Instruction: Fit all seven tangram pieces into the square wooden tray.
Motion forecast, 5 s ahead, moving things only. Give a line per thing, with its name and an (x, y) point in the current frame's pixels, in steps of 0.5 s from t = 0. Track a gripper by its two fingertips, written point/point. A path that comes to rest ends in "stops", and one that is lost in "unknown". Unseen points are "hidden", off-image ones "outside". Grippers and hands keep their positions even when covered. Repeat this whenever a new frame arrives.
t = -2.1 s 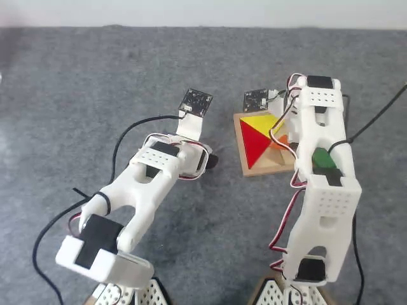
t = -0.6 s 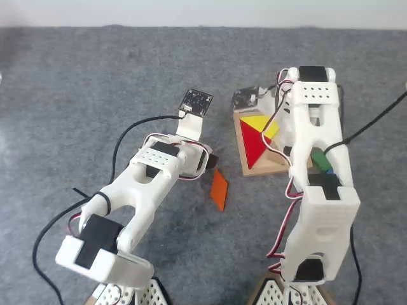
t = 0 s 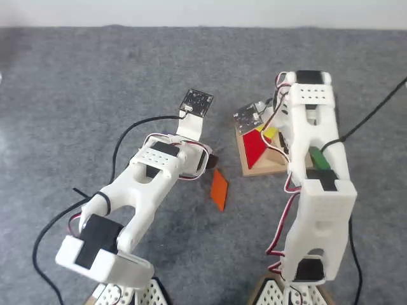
square wooden tray: (272, 141) (272, 141) (272, 141) (272, 141) (272, 141) (272, 140) (268, 141) (257, 147) (250, 150) stops
large red triangle: (254, 142) (254, 142) (254, 142) hidden (254, 142) (254, 142) (250, 143) (239, 147) (232, 149) stops
large yellow triangle: (268, 123) (268, 123) (268, 123) (268, 123) (268, 123) (268, 122) (264, 123) (254, 128) (249, 132) stops
small tan triangle: (275, 154) (275, 154) (275, 154) hidden (275, 154) (275, 153) (271, 155) (259, 161) (250, 164) stops
left gripper: (186, 160)/(212, 163) (181, 159)/(208, 160) (90, 125)/(118, 113) (75, 154)/(100, 153) (129, 146)/(155, 149) (159, 143)/(185, 148) (164, 142)/(190, 148) (164, 142)/(190, 148) (169, 148)/(194, 155) (180, 164)/(204, 173) (194, 181)/(217, 192)
right gripper: (284, 149)/(290, 135) (275, 150)/(280, 136) (225, 151)/(230, 137) (247, 157)/(256, 146) (299, 146)/(309, 137) (315, 139)/(325, 132) (304, 138)/(315, 131) (293, 141)/(303, 133) (301, 145)/(311, 136) (322, 173)/(333, 169) (332, 214)/(345, 216)

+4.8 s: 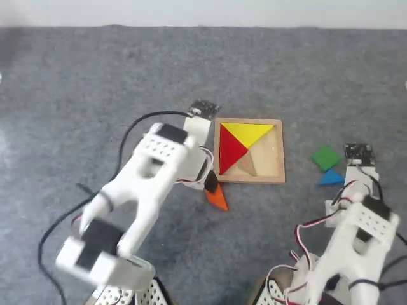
orange parallelogram: (214, 193) (211, 194) (209, 193) (207, 193) (203, 194) (203, 194) (203, 194) (201, 195) (195, 193) (190, 191) hidden
left gripper: (191, 178)/(213, 187) (198, 187)/(223, 198) (198, 184)/(221, 191) (198, 179)/(217, 187) (191, 178)/(208, 189) (190, 178)/(206, 190) (192, 179)/(210, 194) (199, 183)/(217, 199) (195, 182)/(210, 196) (200, 176)/(212, 187) (243, 147)/(255, 156)

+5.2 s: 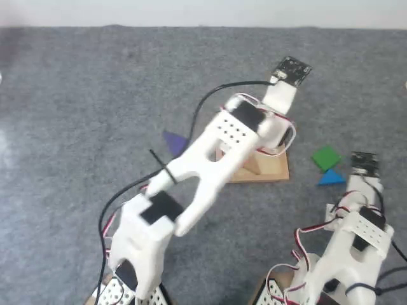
left gripper: (259, 135)/(273, 144) (260, 141)/(275, 146) (261, 145)/(276, 149) (260, 144)/(276, 150) (260, 144)/(275, 150) (260, 143)/(276, 149) (260, 142)/(277, 147) (259, 140)/(277, 146) (208, 98)/(226, 101) (96, 79)/(115, 72) (82, 144)/(102, 138)
right gripper: (335, 217)/(347, 220) (339, 218)/(351, 222) (343, 218)/(355, 224) (342, 218)/(354, 223) (341, 218)/(353, 223) (341, 217)/(353, 222) (341, 217)/(353, 222) (341, 217)/(353, 222) (335, 215)/(347, 219) (324, 179)/(336, 179) (259, 144)/(270, 137)

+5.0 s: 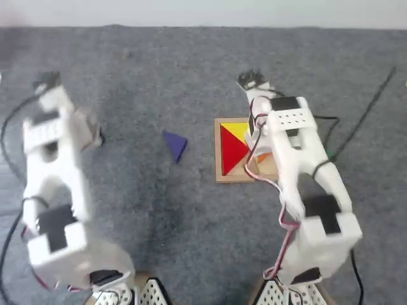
left gripper: (82, 144)/(102, 138) (90, 158)/(110, 151) (90, 157)/(110, 151) (91, 157)/(111, 151) (91, 157)/(112, 151) (92, 157)/(113, 151) (93, 157)/(114, 151) (94, 157)/(114, 151) stops
right gripper: (259, 144)/(270, 137) (270, 144)/(280, 138) (268, 143)/(278, 138) (265, 143)/(276, 138) (264, 143)/(274, 138) (263, 144)/(273, 140) (262, 146)/(272, 141) (262, 132)/(272, 128) (230, 159)/(241, 154) (240, 159)/(251, 153) (242, 162)/(252, 156)

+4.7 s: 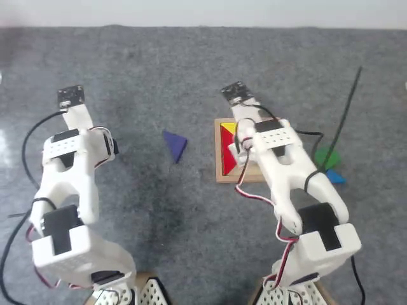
small tan triangle: (250, 163) hidden hidden hidden hidden hidden (256, 144) stops
right gripper: (244, 159)/(254, 153) (241, 165)/(251, 159) (238, 171)/(248, 164) (243, 161)/(253, 155) (241, 155)/(251, 148) (253, 151)/(264, 145) (298, 143)/(312, 139) (310, 155)/(327, 145) (312, 166)/(331, 150) (311, 169)/(332, 150) (309, 171)/(331, 151)

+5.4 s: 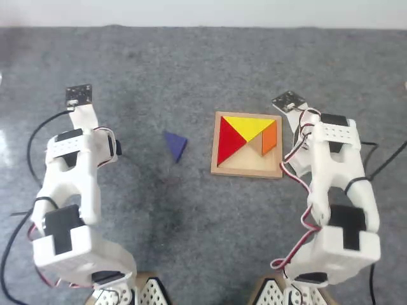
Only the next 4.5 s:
right gripper: (302, 170)/(324, 151) (305, 172)/(322, 157) (296, 161)/(313, 146) (287, 151)/(304, 136) (240, 163)/(256, 148) (238, 163)/(258, 147) (240, 161)/(258, 146) (242, 160)/(259, 145) (253, 161)/(271, 148) (305, 174)/(328, 168)

